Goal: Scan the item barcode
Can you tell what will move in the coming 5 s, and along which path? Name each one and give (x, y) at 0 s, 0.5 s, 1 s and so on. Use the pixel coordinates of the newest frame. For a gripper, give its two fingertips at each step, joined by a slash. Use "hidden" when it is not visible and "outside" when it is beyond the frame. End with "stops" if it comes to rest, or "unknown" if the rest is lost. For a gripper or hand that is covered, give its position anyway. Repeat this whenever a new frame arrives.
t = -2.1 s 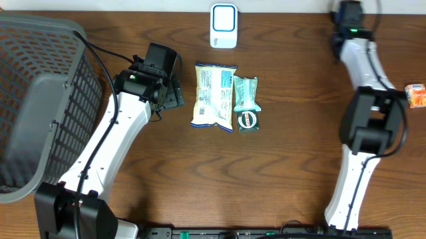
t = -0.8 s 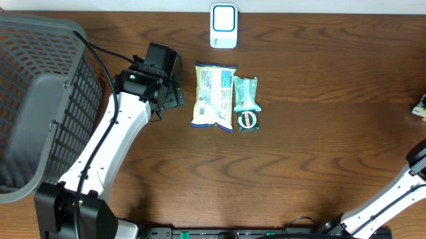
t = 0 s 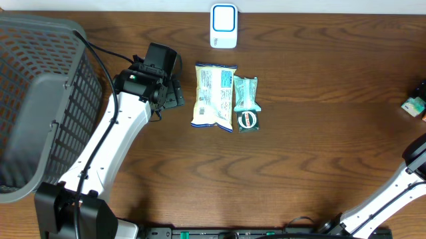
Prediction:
teal wipes packet: (246, 94) (246, 94) (246, 94) (246, 94) (246, 94) (246, 94) (246, 94) (243, 95) (243, 91) (242, 74) (240, 68)
right gripper: (412, 96)/(422, 102) outside (363, 38)/(370, 44) (310, 50)/(321, 56) (271, 68)/(285, 73) (240, 82)/(256, 88) (240, 86)/(253, 90) (242, 89)/(245, 91) (242, 85)/(245, 87) (241, 66)/(243, 68) (238, 60)/(240, 62)

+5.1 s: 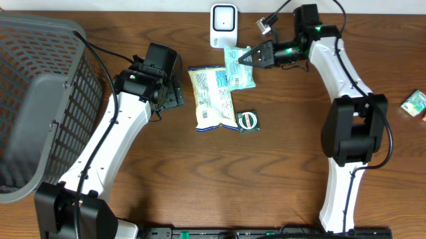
teal wipes packet: (239, 68) (236, 68) (234, 69) (232, 70) (234, 74) (243, 72) (262, 72) (286, 78) hidden hidden hidden
right gripper: (238, 60)/(240, 62) (235, 60)/(237, 62) (232, 61)/(234, 63) (231, 62)/(233, 64) (232, 65)/(234, 67) (241, 64)/(243, 66) (258, 65)/(261, 67) (275, 72)/(279, 73) (269, 62)/(272, 61) (264, 64)/(268, 63) (261, 81)/(270, 76)

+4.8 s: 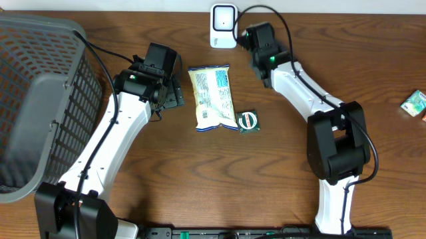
teal wipes packet: hidden hidden (264, 83) (262, 85) (262, 85) hidden hidden hidden (250, 76) (250, 86) (272, 85)
right gripper: (265, 73)/(269, 71) (250, 91)/(269, 78) (234, 100)/(269, 78) (247, 91)/(273, 78) (246, 86)/(268, 76) (249, 89)/(263, 83) (252, 92)/(257, 90) (252, 87)/(257, 87) (249, 80)/(252, 82) (247, 90)/(250, 92) (269, 88)/(271, 91)

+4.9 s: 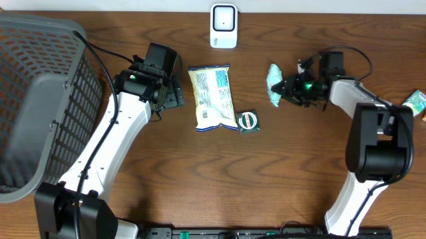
teal wipes packet: (274, 85) (263, 87) (252, 88) (247, 90) (260, 92) (263, 92) (263, 92) (263, 92) (262, 93) hidden (250, 41)
right gripper: (271, 88)/(273, 90) (261, 90)/(263, 92) (251, 92)/(253, 94) (246, 94)/(248, 96) (269, 89)/(277, 97) (283, 73)/(291, 83) (262, 86)/(280, 89) (256, 97)/(276, 94) (256, 98)/(271, 95) (258, 98)/(267, 96) (254, 72)/(259, 71)

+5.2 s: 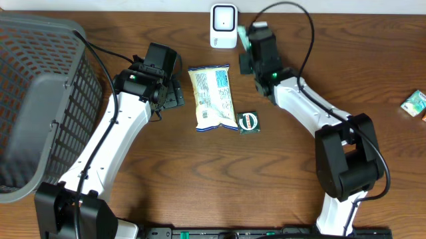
teal wipes packet: (250, 41) hidden hidden (221, 4) (254, 7) (347, 20) (402, 77) (395, 88) stops
right gripper: (250, 56)/(254, 54) (238, 17)/(242, 17) (230, 15)/(234, 15) (222, 13)/(226, 13) (253, 15)/(257, 15) (344, 24)/(348, 26) (398, 68)/(401, 71) (369, 66)/(390, 78) (323, 69)/(346, 79) (277, 89)/(298, 95) (264, 104)/(283, 108)

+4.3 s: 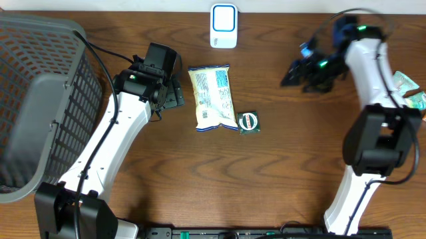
right gripper: (282, 84)/(304, 90) (269, 98)/(289, 103) (257, 113)/(273, 116) (255, 118)/(270, 122) (251, 118)/(267, 119) (247, 120)/(267, 119) (246, 127)/(269, 122) (248, 131)/(267, 124) (249, 129)/(267, 123) (246, 126)/(263, 121) (240, 123)/(256, 118)

